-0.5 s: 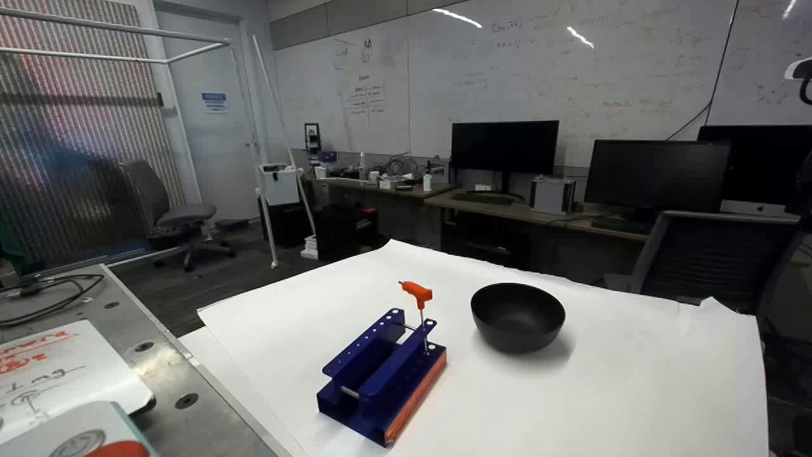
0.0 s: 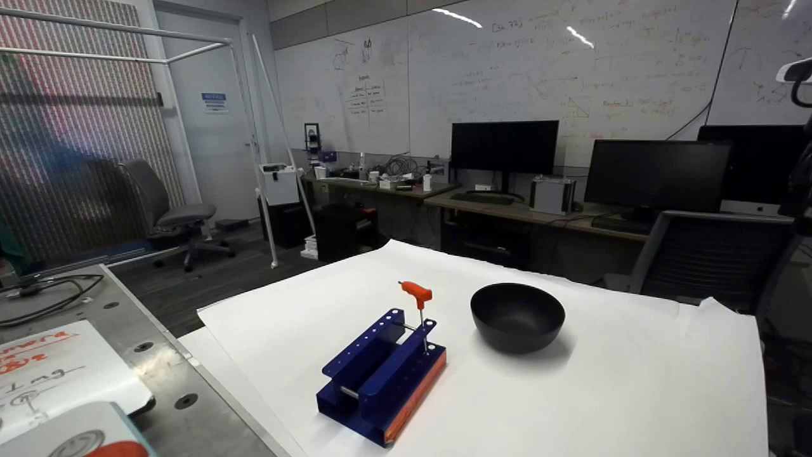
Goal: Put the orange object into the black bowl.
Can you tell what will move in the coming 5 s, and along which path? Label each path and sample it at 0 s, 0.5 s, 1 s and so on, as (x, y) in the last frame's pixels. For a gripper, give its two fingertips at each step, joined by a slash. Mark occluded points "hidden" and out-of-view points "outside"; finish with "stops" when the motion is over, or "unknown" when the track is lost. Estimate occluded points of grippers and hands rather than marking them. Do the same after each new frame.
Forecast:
orange T-handle hex key: (420, 306) (420, 306) (420, 306) (420, 306) (420, 306) (420, 306) (421, 307) (426, 289) (456, 238) (495, 218) (515, 249)
gripper: (786, 217)/(799, 236) (676, 221)/(687, 245) (570, 225)/(571, 247) (503, 262)/(495, 283) (456, 294)/(439, 319) (430, 301)/(405, 327) (425, 299)/(410, 313) (421, 291)/(418, 294) (445, 232)/(442, 235) (493, 207)/(489, 210) (515, 248)/(512, 251)

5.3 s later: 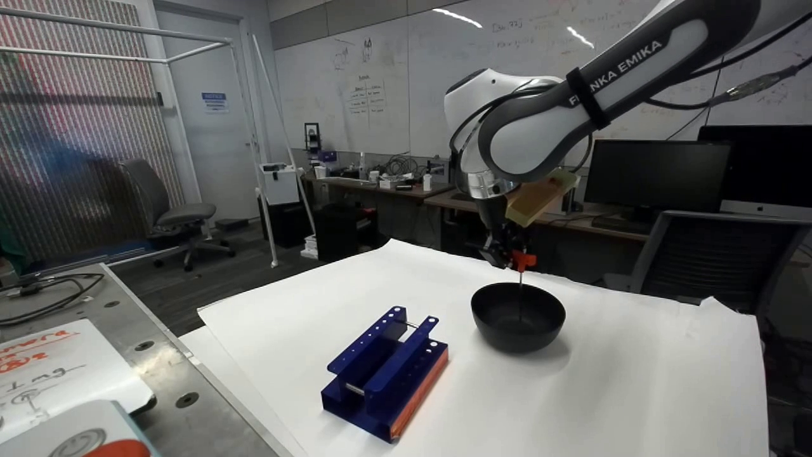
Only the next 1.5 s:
orange T-handle hex key: (521, 273) (508, 282) (487, 291) (486, 291)
gripper: (518, 269)/(515, 272) (522, 269)/(509, 284) (525, 260)/(501, 286) (515, 248)/(495, 270)

